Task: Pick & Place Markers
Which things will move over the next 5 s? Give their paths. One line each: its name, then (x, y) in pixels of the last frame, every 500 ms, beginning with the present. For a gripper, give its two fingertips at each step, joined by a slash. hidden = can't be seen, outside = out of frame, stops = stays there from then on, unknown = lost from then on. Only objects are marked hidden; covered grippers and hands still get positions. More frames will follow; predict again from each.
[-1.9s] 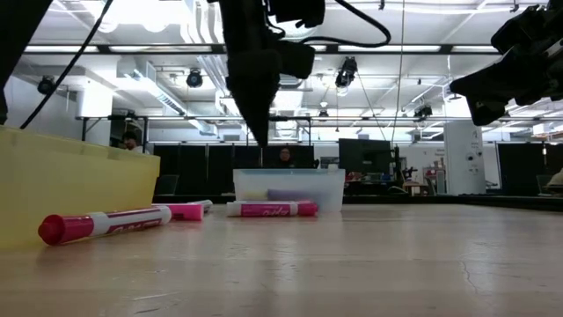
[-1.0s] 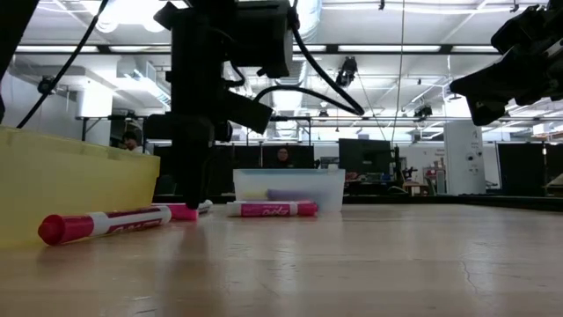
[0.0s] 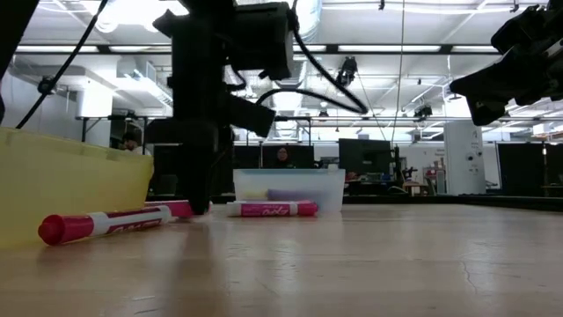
pink highlighter: (170, 209) (213, 154) (253, 119) (272, 124) (289, 131) (293, 135) (293, 150) (295, 197) stops
robot's left gripper: (211, 216)/(209, 218) (266, 150)/(267, 150) (303, 100)/(303, 98) (314, 105)/(315, 104) (319, 108)/(322, 109) (321, 114)/(323, 114) (319, 117)/(321, 117) (314, 117)/(320, 118) (306, 150)/(310, 148) (274, 187)/(276, 190) (265, 207)/(267, 211)

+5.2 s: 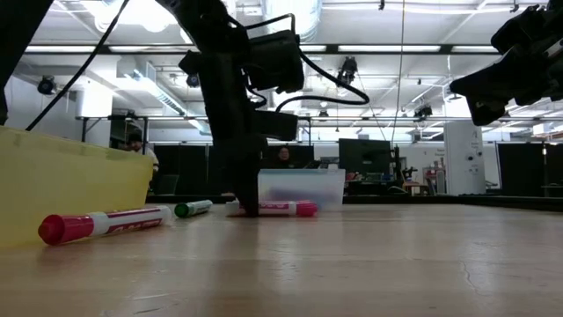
pink Expo marker: (272, 209) (283, 199) (215, 141) (147, 84) (48, 134) hidden hidden hidden hidden hidden hidden
robot's left gripper: (262, 214)/(264, 218) (276, 203)/(277, 204) (251, 147)/(252, 145) (144, 91)/(146, 87) (39, 141)/(46, 141) (14, 155)/(36, 155) (61, 152)/(86, 149) (184, 123)/(205, 116) (221, 141)/(238, 137) (200, 172)/(218, 171) (204, 205)/(222, 203)

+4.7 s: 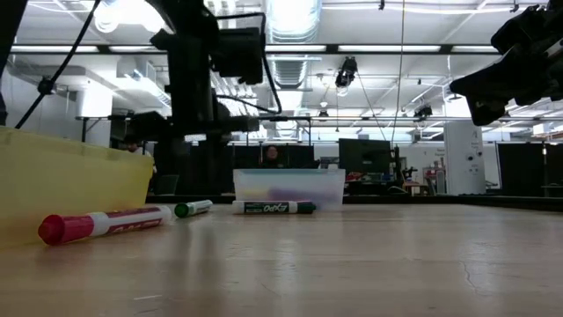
green Expo marker: (194, 209) (191, 208) (191, 203) (204, 178) (154, 136) (95, 100) (69, 101) hidden hidden hidden hidden
robot's left gripper: (201, 190)/(219, 188) (199, 214)/(217, 211) (203, 215)/(208, 214) (213, 195)/(218, 195) (210, 138)/(215, 136) (125, 117)/(132, 114) (95, 121)/(104, 119) (69, 130)/(96, 127) (196, 102)/(224, 82) (310, 66)/(335, 36) (303, 97)/(338, 76)

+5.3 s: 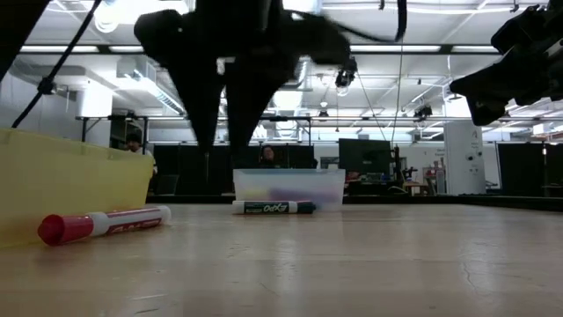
red Expo marker: (105, 224) (105, 224) (105, 224) (112, 214) (146, 160) (151, 62) (115, 27) (26, 110) hidden hidden hidden
robot's left gripper: (216, 148)/(245, 150) (167, 197)/(191, 209) (151, 218)/(173, 233) (175, 237)/(186, 243) (217, 196)/(224, 198) (212, 89)/(220, 87) (190, 47)/(198, 44) (84, 129)/(90, 131) (42, 154)/(58, 165) (104, 130)/(121, 135) (289, 77)/(306, 71)

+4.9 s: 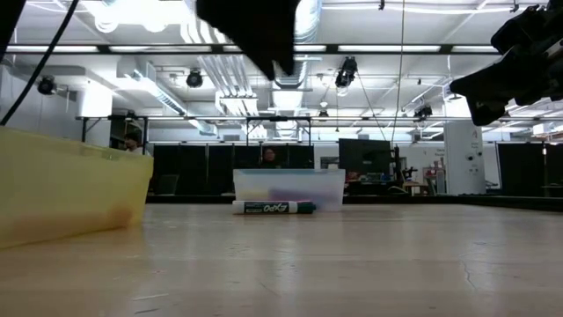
dark green Expo marker: (274, 208) (274, 208) (274, 208) (274, 208) (274, 208) (274, 208) (273, 208) (271, 208) (270, 207) (276, 192) (259, 166)
robot's left gripper: (266, 80)/(284, 74) (303, 95)/(313, 94) (297, 119)/(306, 124) (272, 157)/(276, 165) (265, 169)/(267, 177) (278, 181)/(278, 186) (281, 197)/(282, 199) (278, 210)/(280, 212) (282, 210)/(283, 211) (291, 191)/(292, 191) (280, 164)/(280, 163)

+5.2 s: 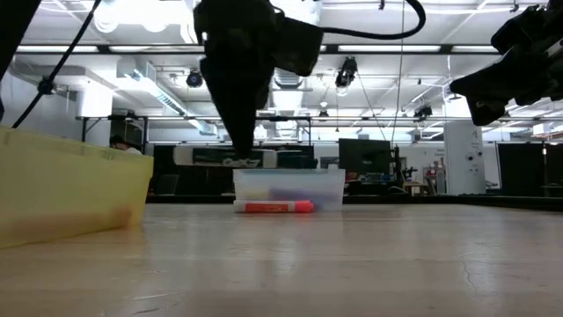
dark green Expo marker: (245, 158) (182, 227) (162, 262) (161, 285) (177, 272) (148, 217) (83, 149) hidden hidden hidden hidden
robot's left gripper: (261, 158)/(261, 156) (198, 111)/(198, 110) (240, 121)/(244, 108) outside outside (209, 116)/(212, 113) (124, 96)/(128, 96) (26, 160)/(31, 163) (48, 146)/(66, 166) (184, 119)/(193, 122) (277, 129)/(287, 129)

